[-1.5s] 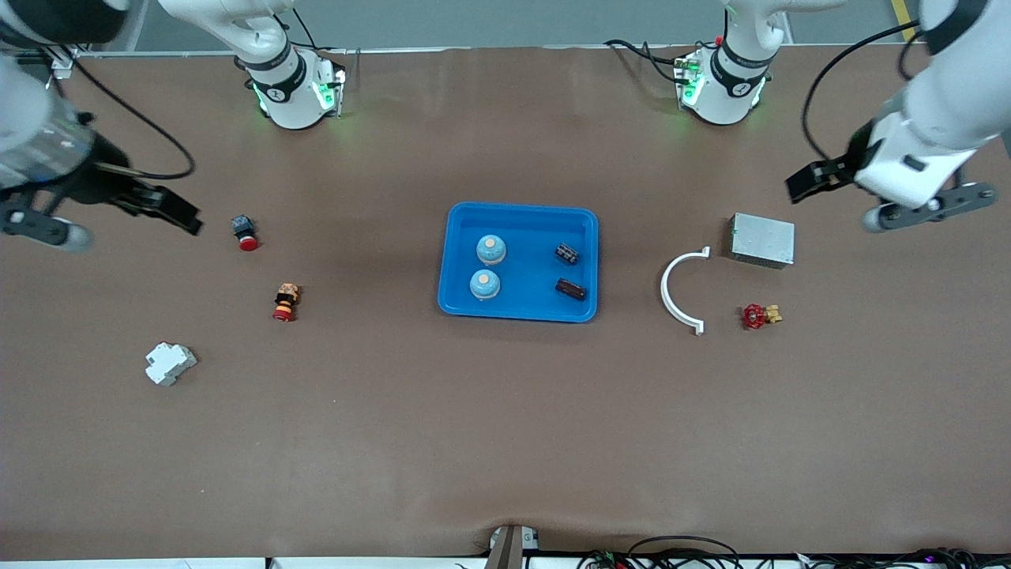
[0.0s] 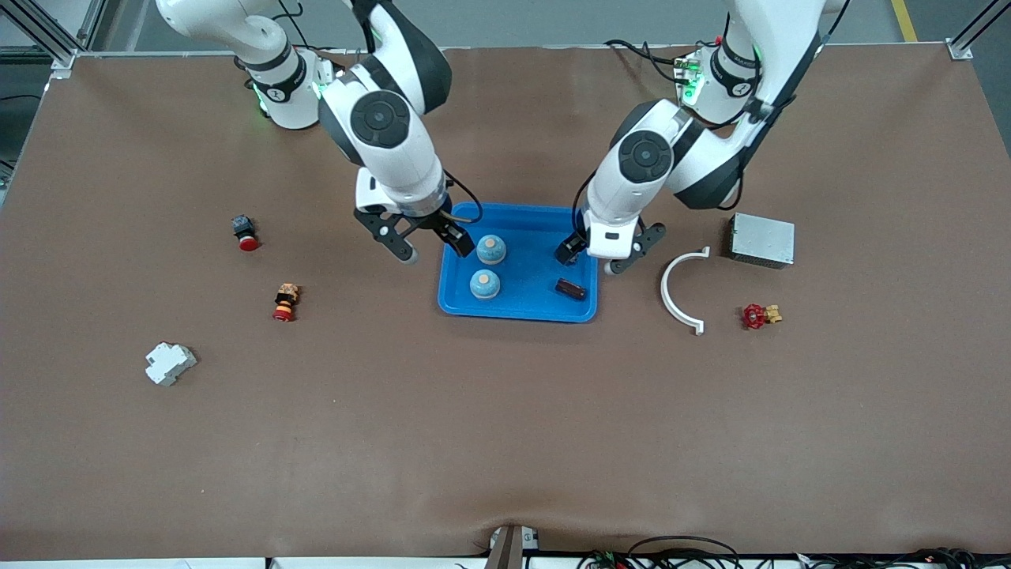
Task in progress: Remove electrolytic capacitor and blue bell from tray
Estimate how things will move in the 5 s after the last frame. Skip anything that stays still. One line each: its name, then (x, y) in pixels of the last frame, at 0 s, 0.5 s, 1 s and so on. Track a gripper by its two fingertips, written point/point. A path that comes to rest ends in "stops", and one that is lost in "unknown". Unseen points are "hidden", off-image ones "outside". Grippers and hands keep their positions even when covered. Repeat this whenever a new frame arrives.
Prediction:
light blue bell: (485, 284) (485, 284) (485, 284) (485, 284) (484, 286) (483, 287) (482, 288) (482, 288) (483, 288) (446, 297) (355, 306)
small black capacitor: (567, 253) (567, 253) hidden hidden hidden hidden (719, 292) hidden hidden (720, 292) (720, 292)
robot's left gripper: (565, 257)/(596, 231) (560, 263)/(584, 240) (560, 258)/(575, 243) (565, 264)/(575, 254) (636, 284)/(647, 274) (720, 297)/(731, 285) (715, 294)/(725, 284) (710, 304)/(731, 282) (671, 307)/(700, 276) (608, 299)/(634, 266) (575, 303)/(594, 274)
robot's right gripper: (429, 222)/(462, 251) (448, 242)/(478, 270) (455, 257)/(484, 285) (465, 272)/(492, 300) (471, 270)/(497, 298) (476, 268)/(502, 296) (475, 271)/(501, 298) (480, 278)/(498, 296) (479, 274)/(497, 293) (437, 286)/(459, 303) (343, 296)/(368, 307)

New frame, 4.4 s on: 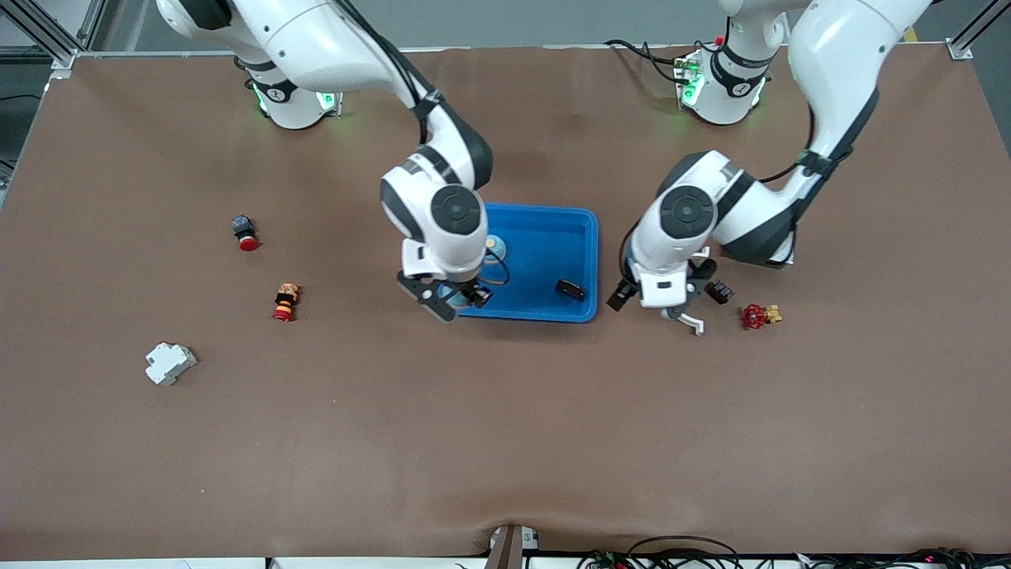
light blue bell: (460, 296) (365, 307) (296, 305) (250, 304) (231, 301) (233, 298) (235, 296) (238, 296) (241, 296) (250, 296) (250, 296)
dark brown cylindrical capacitor: (572, 289) (572, 289) (572, 289) (572, 290) (572, 292) hidden hidden (817, 307) (815, 324) (810, 332) (801, 333)
robot's left gripper: (619, 301)/(645, 268) (577, 302)/(597, 272) (566, 298)/(583, 273) (565, 294)/(575, 279) (570, 300)/(577, 289) (603, 294)/(611, 284) (724, 289)/(735, 278) (810, 305)/(822, 296) (812, 332)/(823, 324) (808, 339)/(819, 332) (797, 345)/(822, 329)
robot's right gripper: (448, 282)/(470, 300) (356, 297)/(381, 309) (282, 295)/(309, 303) (231, 299)/(259, 304) (218, 296)/(244, 299) (221, 292)/(247, 295) (223, 290)/(248, 294) (225, 291)/(251, 295) (224, 292)/(261, 297) (245, 284)/(285, 292) (300, 272)/(339, 288)

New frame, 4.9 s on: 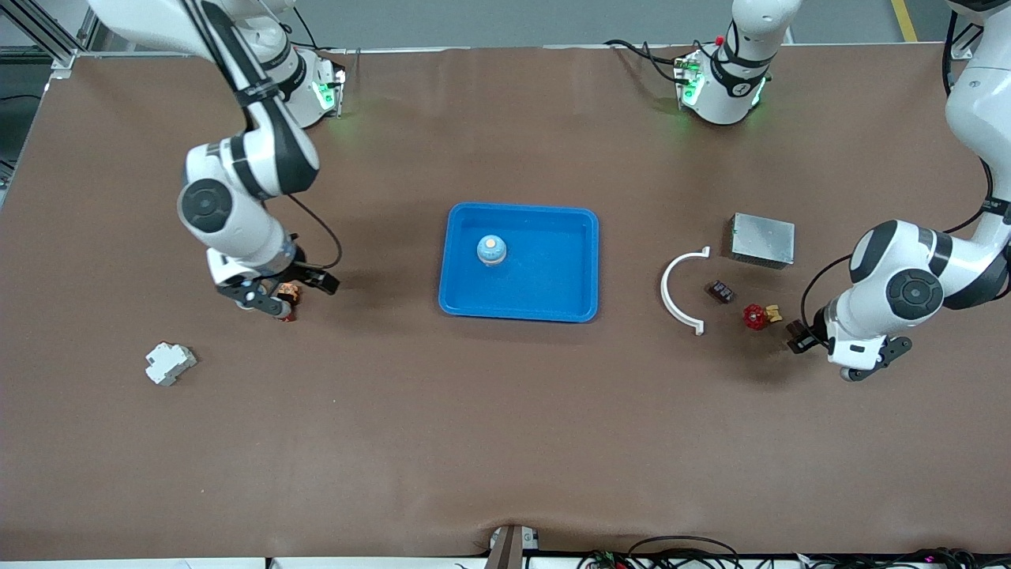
light blue bell: (491, 250) (491, 250) (491, 250) (491, 250) (491, 251) (490, 252) (489, 254) (486, 258) (467, 270) (407, 291) (324, 308)
robot's left gripper: (798, 344)/(819, 329) (795, 349)/(832, 326) (795, 343)/(838, 318) (801, 321)/(854, 299) (804, 322)/(860, 304) (750, 329)/(806, 314) (729, 320)/(788, 304) (787, 284)/(852, 273) (844, 222)/(910, 212) (842, 204)/(908, 194) (834, 206)/(898, 196)
robot's right gripper: (289, 275)/(328, 290) (368, 249)/(404, 270) (424, 238)/(456, 261) (458, 241)/(488, 265) (471, 238)/(500, 262) (476, 240)/(504, 264) (480, 246)/(500, 263) (481, 249)/(500, 266) (459, 258)/(481, 276) (389, 286)/(414, 302) (304, 311)/(331, 323)

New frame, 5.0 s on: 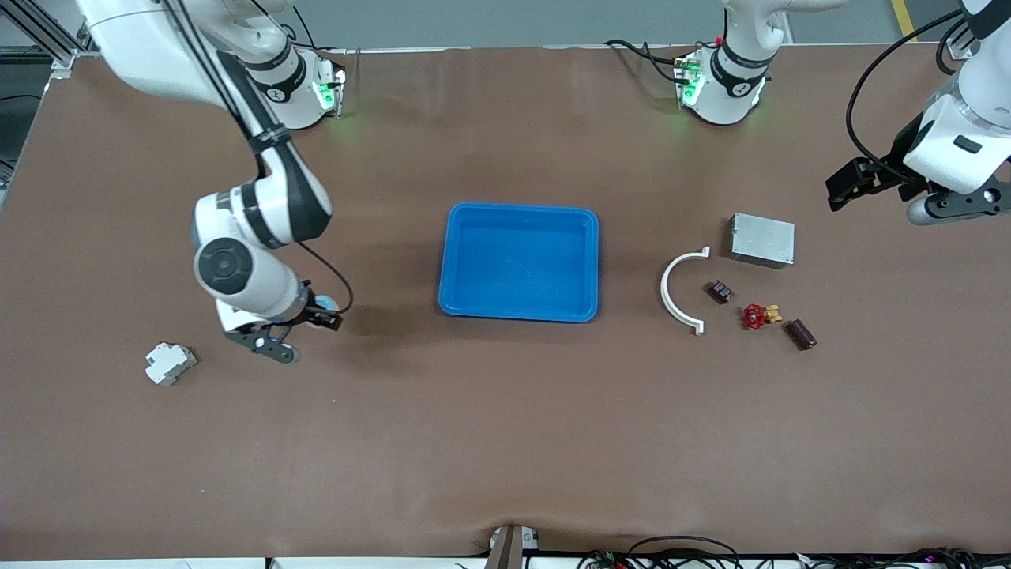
light blue bell: (324, 308) (261, 324) (234, 333) stops
robot's left gripper: (834, 206)/(898, 196) (831, 190)/(895, 183) (841, 186)/(907, 178) (843, 183)/(910, 175) stops
robot's right gripper: (304, 311)/(331, 323) (243, 328)/(271, 336) (216, 336)/(243, 341) (228, 339)/(254, 344) (224, 339)/(250, 344) (223, 340)/(249, 345) (217, 340)/(254, 347) (216, 341)/(253, 348) (204, 339)/(243, 346) (167, 322)/(213, 330) (135, 296)/(190, 303)

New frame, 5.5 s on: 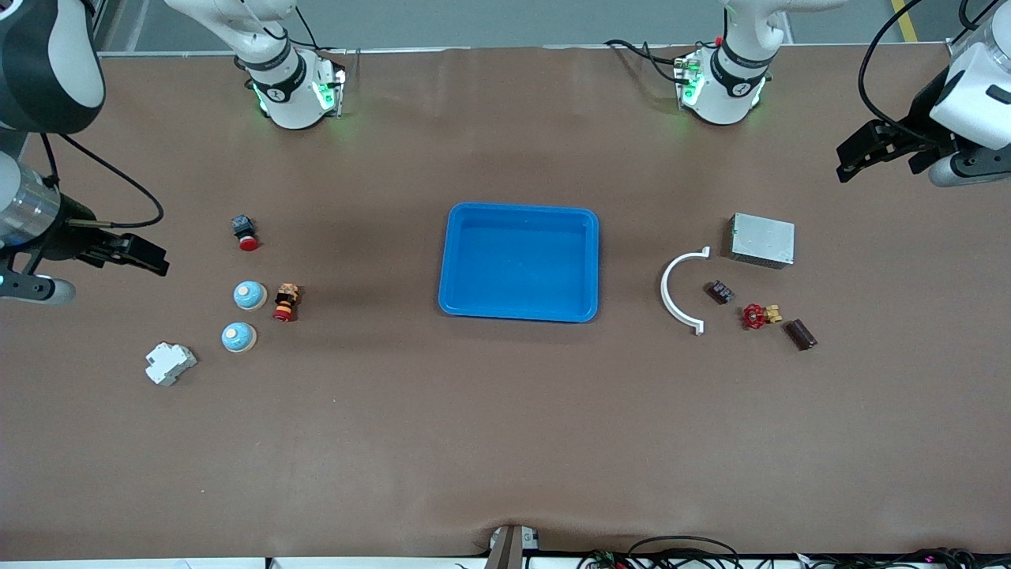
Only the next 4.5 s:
robot's left gripper: (842, 177)/(908, 169) (844, 178)/(909, 169) (844, 178)/(910, 169) (844, 177)/(910, 169) (845, 176)/(911, 168) (847, 169)/(914, 160) (847, 167)/(914, 158) stops
robot's right gripper: (107, 262)/(164, 270) (86, 240)/(147, 248) (57, 212)/(121, 219) (46, 202)/(110, 207) (52, 195)/(113, 200) (52, 192)/(112, 197) (37, 191)/(100, 196) (40, 196)/(103, 200) (38, 194)/(103, 199) (44, 189)/(109, 193)

